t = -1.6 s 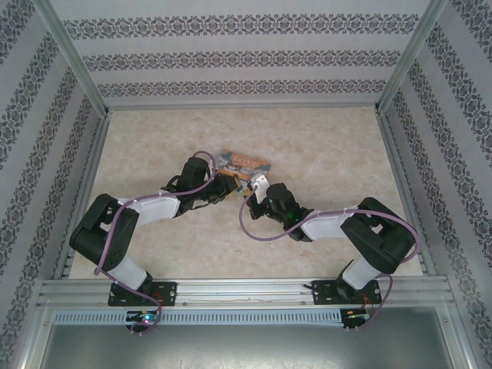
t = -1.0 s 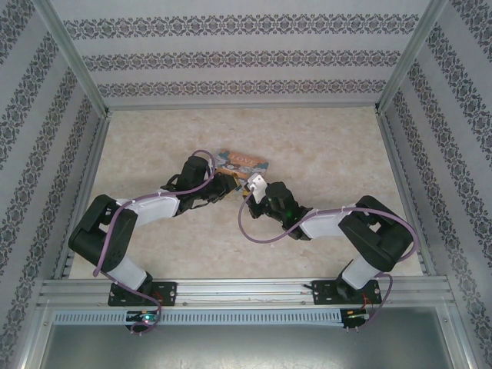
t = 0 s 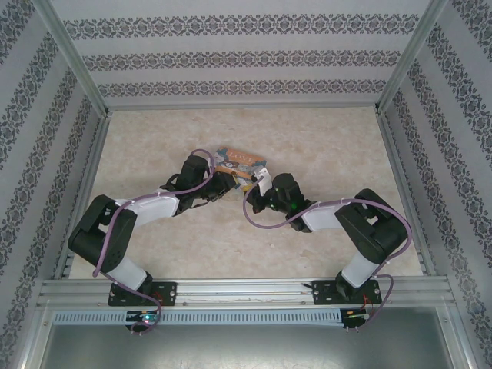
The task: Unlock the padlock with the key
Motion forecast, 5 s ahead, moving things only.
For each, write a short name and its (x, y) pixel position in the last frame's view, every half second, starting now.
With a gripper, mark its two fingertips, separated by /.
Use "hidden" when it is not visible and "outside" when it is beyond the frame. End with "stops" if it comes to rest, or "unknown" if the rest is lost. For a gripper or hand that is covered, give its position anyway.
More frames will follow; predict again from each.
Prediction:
orange LOVE tin box: (238, 169) (237, 168) (236, 168) (235, 168) (234, 168) (234, 166) (234, 165) (238, 167) (243, 169) (246, 173) (247, 177)
small blue padlock: (239, 184) (238, 183) (238, 182) (237, 181) (237, 181) (237, 179) (237, 178) (240, 183) (243, 190) (245, 195) (247, 199)
small silver key: (244, 189) (244, 188) (243, 187) (242, 186) (242, 186) (241, 183) (242, 183) (244, 187) (247, 193) (249, 198) (251, 203)
robot's left gripper: (234, 187)/(237, 184) (233, 185)/(236, 183) (233, 185)/(236, 182) (232, 184)/(235, 182) (232, 184)/(235, 182) (233, 182)/(235, 180) (234, 181)/(237, 178) (236, 183)/(239, 181) (240, 192)/(244, 188) (241, 199)/(248, 194) (235, 195)/(243, 189)
robot's right gripper: (243, 190)/(243, 190) (241, 188)/(241, 188) (241, 188)/(241, 188) (241, 187)/(241, 187) (241, 187)/(241, 187) (240, 185)/(240, 185) (240, 182)/(240, 182) (242, 185)/(242, 185) (246, 192)/(246, 192) (251, 199)/(251, 199) (254, 204)/(254, 204)

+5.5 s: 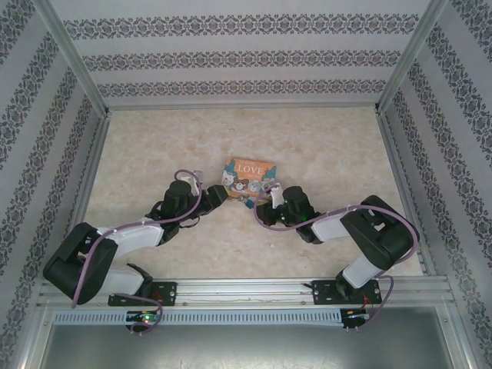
orange LOVE tin box: (248, 181) (247, 182) (245, 183) (244, 182) (242, 181) (240, 182) (240, 183) (239, 184) (238, 186) stops
small blue padlock: (248, 203) (247, 205) (244, 206) (242, 205) (239, 204) (238, 203) (236, 201) stops
small silver key: (253, 208) (252, 210) (249, 212) (247, 211) (244, 209) (241, 209) (239, 207) (236, 206) stops
robot's left gripper: (221, 197)/(228, 192) (221, 203)/(226, 196) (229, 207)/(232, 200) (232, 208)/(234, 202) (236, 206)/(239, 201) (238, 204)/(239, 201) (237, 199)/(238, 198) (234, 197)/(235, 196) (232, 196)/(233, 194) stops
robot's right gripper: (255, 208)/(255, 208) (252, 211)/(252, 211) (250, 212)/(250, 212) (248, 211)/(248, 211) (243, 209)/(243, 209) (242, 209)/(242, 209) (244, 204)/(248, 206) (257, 197)/(268, 192) (253, 213)/(267, 191) (249, 217)/(258, 194) (243, 209)/(247, 195)

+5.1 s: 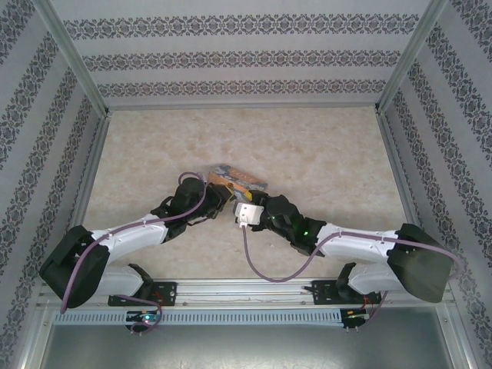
orange LOVE tin box: (236, 188) (236, 188) (237, 188) (237, 187) (236, 187) (238, 186) (242, 184) (246, 182) (251, 181) (257, 178) (261, 176)
small blue padlock: (234, 198) (234, 198) (234, 198) (234, 198) (233, 197) (235, 197) (239, 200) (244, 204) (253, 204) (263, 201) (267, 200)
small silver key: (235, 205) (235, 205) (235, 205) (235, 205) (235, 203) (237, 203) (242, 207) (248, 210) (258, 210) (267, 208) (268, 207)
robot's left gripper: (231, 195)/(232, 194) (231, 195)/(232, 194) (231, 195)/(232, 194) (231, 195)/(231, 193) (231, 194)/(231, 192) (232, 194)/(233, 192) (241, 203)/(242, 202) (242, 206)/(247, 199) (230, 192)/(240, 185) (211, 180)/(226, 176) (206, 180)/(224, 176)
robot's right gripper: (241, 208)/(245, 195) (238, 206)/(241, 197) (236, 206)/(237, 201) (236, 202)/(236, 201) (235, 201)/(235, 200) (237, 201)/(237, 201) (246, 209)/(246, 209) (248, 209)/(248, 208) (256, 212)/(257, 212) (268, 210)/(268, 210) (272, 208)/(272, 208)

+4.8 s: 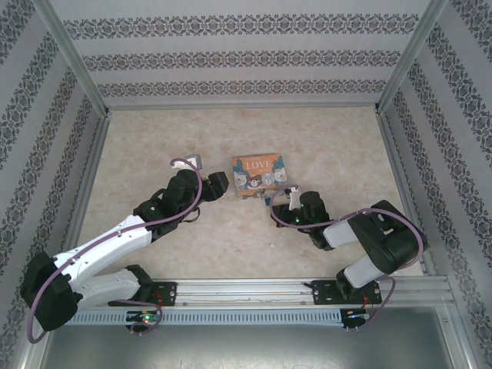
small silver key: (271, 207) (264, 208) (263, 208) (263, 208) (263, 208) (263, 208) (263, 208) (263, 208) (262, 207) stops
robot's left gripper: (207, 180)/(224, 177) (207, 181)/(225, 178) (206, 181)/(228, 177) (204, 179)/(226, 174) (215, 176)/(232, 170) (227, 179)/(240, 174) (233, 178)/(244, 173) stops
robot's right gripper: (270, 209)/(270, 209) (272, 209)/(276, 209) (274, 203)/(283, 203) (274, 197)/(291, 198) (275, 195)/(292, 197) (271, 197)/(283, 201) (268, 195)/(279, 197) (265, 192)/(274, 194) (261, 191)/(269, 193) (260, 192)/(266, 194) (261, 193)/(265, 194)

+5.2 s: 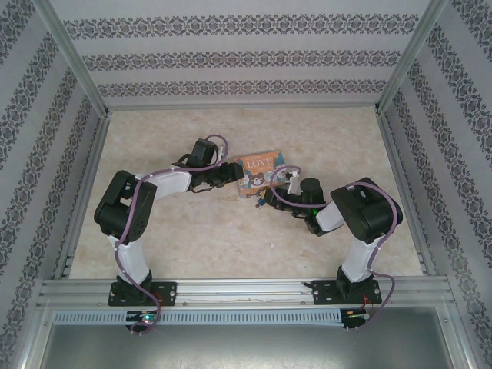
small blue padlock: (261, 201) (263, 199) (264, 197) (267, 196) (270, 193) (277, 188) (281, 187) (284, 197) (275, 215) (269, 234) (268, 240)
small silver key: (258, 206) (259, 205) (260, 202) (262, 201) (265, 197) (271, 191) (277, 191) (280, 203) (273, 223) (270, 244) (268, 249)
robot's left gripper: (234, 180)/(243, 176) (234, 180)/(242, 176) (232, 180)/(241, 177) (232, 181)/(241, 178) (233, 182)/(241, 178) (231, 183)/(241, 178) (223, 184)/(235, 178) (195, 186)/(213, 180) (172, 183)/(197, 179) (158, 182)/(185, 180) (155, 186)/(183, 183)
robot's right gripper: (262, 194)/(265, 195) (265, 195)/(265, 195) (269, 191)/(269, 191) (272, 190)/(272, 190) (276, 187)/(276, 187) (284, 183)/(284, 183) (288, 182)/(288, 182) (288, 191)/(288, 191) (275, 211)/(275, 211) (270, 228)/(270, 228) (268, 234)/(268, 234)

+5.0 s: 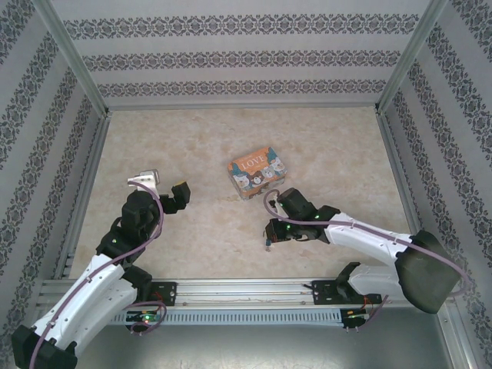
robot's left gripper: (155, 186)/(183, 183) (155, 186)/(182, 184) (154, 186)/(182, 184) (155, 187)/(182, 184) (153, 183)/(181, 180) (143, 179)/(172, 174) (134, 170)/(166, 165) (133, 170)/(164, 166) (133, 171)/(162, 167) (142, 175)/(169, 174) (141, 175)/(168, 174)
robot's right gripper: (268, 234)/(268, 234) (263, 236)/(263, 236) (261, 236)/(261, 236) (260, 234)/(263, 234) (265, 222)/(270, 221) (292, 191)/(302, 191) (321, 180)/(347, 183) (321, 177)/(349, 178) (321, 173)/(348, 173) (318, 173)/(344, 173) (317, 165)/(344, 165)

